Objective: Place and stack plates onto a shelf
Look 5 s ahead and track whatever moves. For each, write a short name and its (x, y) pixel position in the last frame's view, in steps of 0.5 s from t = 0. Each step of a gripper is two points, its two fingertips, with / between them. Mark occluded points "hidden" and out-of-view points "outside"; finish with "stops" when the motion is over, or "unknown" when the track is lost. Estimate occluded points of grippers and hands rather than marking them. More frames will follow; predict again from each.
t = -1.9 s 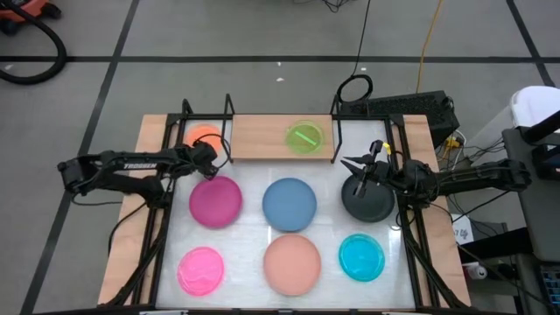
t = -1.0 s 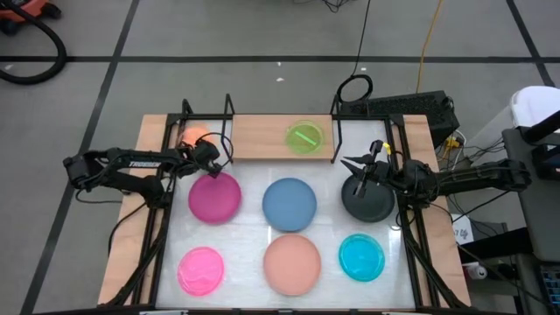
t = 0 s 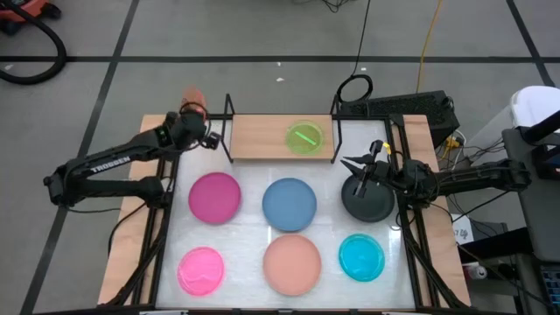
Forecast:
translucent orange plate: (193, 108) (231, 81) (286, 108) (304, 124) (311, 133) (309, 136) stops
robot's left gripper: (203, 119)/(203, 119) (238, 101)/(238, 101) (289, 131)/(289, 131) (304, 146)/(304, 146) (305, 149)/(305, 150) (304, 152)/(304, 153) (302, 146)/(303, 151) (288, 136)/(289, 143) (259, 157)/(261, 163) (257, 161)/(259, 167) (257, 162)/(259, 167)
robot's right gripper: (341, 160)/(342, 157) (344, 152)/(345, 150) (344, 152)/(345, 150) (344, 152)/(345, 150) (344, 152)/(345, 150) (344, 152)/(345, 150) (344, 153)/(345, 150) (343, 154)/(344, 151) (343, 154)/(344, 151) (333, 181)/(332, 178) (345, 224)/(341, 217)

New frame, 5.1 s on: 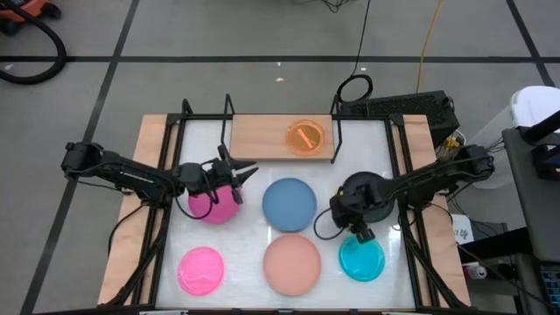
translucent teal plate: (361, 257) (361, 257) (361, 255) (316, 214) (295, 139) (298, 129) (304, 132) (305, 136) stops
robot's left gripper: (257, 162)/(259, 168) (257, 162)/(259, 167) (257, 162)/(259, 168) (256, 160)/(259, 165) (256, 159)/(259, 165) (256, 159)/(259, 164) (256, 160)/(259, 165) (256, 161)/(258, 166) (256, 161)/(258, 166) (261, 170)/(263, 176) (253, 203)/(253, 208)
robot's right gripper: (347, 230)/(343, 222) (350, 241)/(345, 233) (351, 236)/(350, 235) (319, 194)/(319, 194) (305, 110)/(305, 110) (304, 108)/(304, 108) (309, 112)/(309, 112) (310, 115)/(311, 111) (302, 115)/(303, 109) (308, 153)/(308, 147) (327, 172)/(328, 167)

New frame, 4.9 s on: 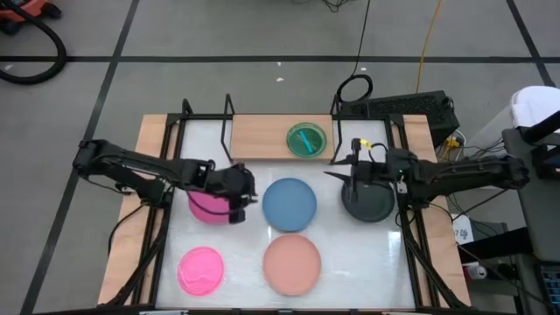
translucent pink plate: (200, 271) (200, 271) (200, 271) (203, 271) (212, 265) (258, 212) (301, 148) (306, 139) stops
robot's left gripper: (257, 195)/(257, 201) (236, 234)/(234, 239) (220, 248)/(217, 252) (216, 252)/(213, 256) (218, 246)/(218, 246) (262, 186)/(262, 186) (285, 130)/(285, 130) (289, 131)/(289, 131) (288, 127)/(288, 127) (286, 123)/(288, 124) (294, 115)/(295, 117)

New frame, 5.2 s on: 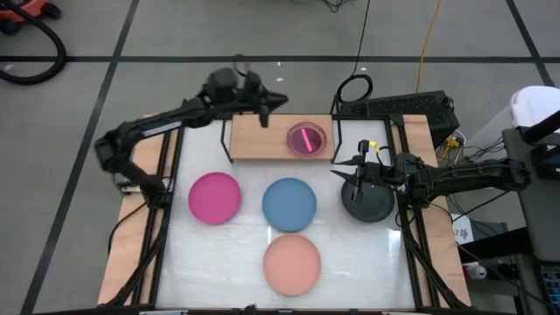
dark grey plate: (367, 197) (367, 197) (367, 197) (367, 197) (367, 197) (367, 197) (363, 188) (352, 182) (324, 165) (288, 140) (256, 127)
robot's left gripper: (287, 98)/(288, 100) (274, 126)/(274, 131) (250, 139)/(252, 143) (245, 148)/(247, 151) (251, 153)/(252, 156) (251, 153)/(252, 156) (251, 154)/(252, 156) (251, 154)/(252, 157) (251, 154)/(252, 157) (251, 153)/(252, 155) (231, 143)/(234, 146)
robot's right gripper: (331, 169)/(332, 164) (331, 169)/(332, 164) (331, 170)/(332, 164) (329, 167)/(330, 162) (333, 193)/(333, 188) (347, 209)/(347, 204) (349, 211)/(351, 207) (346, 208)/(347, 208) (330, 197)/(330, 197) (290, 162)/(290, 162) (262, 152)/(262, 152)

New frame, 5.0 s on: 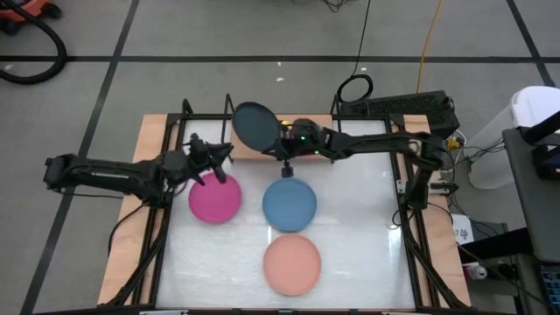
dark grey plate: (256, 127) (256, 135) (261, 132) (263, 134) stops
magenta plate: (214, 198) (214, 198) (214, 198) (214, 198) (214, 198) (214, 198) (214, 198) (214, 198) (214, 198) (215, 196) (232, 191)
robot's left gripper: (231, 143)/(234, 146) (227, 145)/(229, 147) (227, 145)/(229, 147) (227, 145)/(229, 147) (229, 148)/(231, 150) (240, 159)/(242, 162) (240, 185)/(242, 188) (237, 204)/(239, 207) (235, 202)/(240, 209) (231, 205)/(237, 212) (238, 213)/(238, 214)
robot's right gripper: (262, 152)/(262, 152) (261, 157)/(261, 157) (264, 155)/(264, 155) (264, 156)/(264, 155) (263, 154)/(263, 148) (296, 173)/(296, 167) (323, 166)/(324, 161) stops

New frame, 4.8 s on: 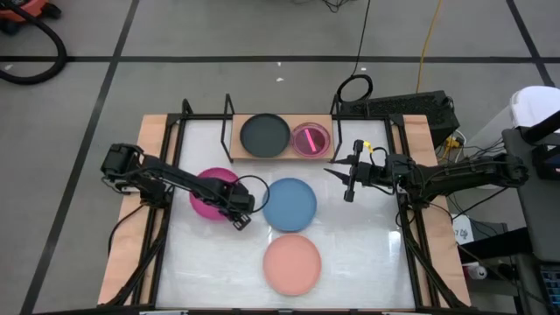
magenta plate: (216, 193) (255, 188) (265, 142) (268, 128) (267, 134) stops
robot's left gripper: (232, 211)/(235, 213) (259, 210)/(259, 210) (271, 158)/(272, 159) (270, 145)/(270, 145) (272, 153)/(272, 154) (270, 148)/(272, 155) (273, 140)/(277, 148) (268, 150)/(272, 157) (266, 153)/(270, 161) (258, 150)/(262, 157) (261, 163)/(263, 172)
robot's right gripper: (324, 167)/(325, 162) (324, 167)/(325, 162) (324, 167)/(325, 162) (324, 168)/(325, 162) (324, 168)/(325, 162) (324, 168)/(325, 162) (324, 169)/(325, 163) (323, 172)/(324, 167) (310, 184)/(309, 179) (316, 211)/(313, 204) (317, 216)/(312, 207)

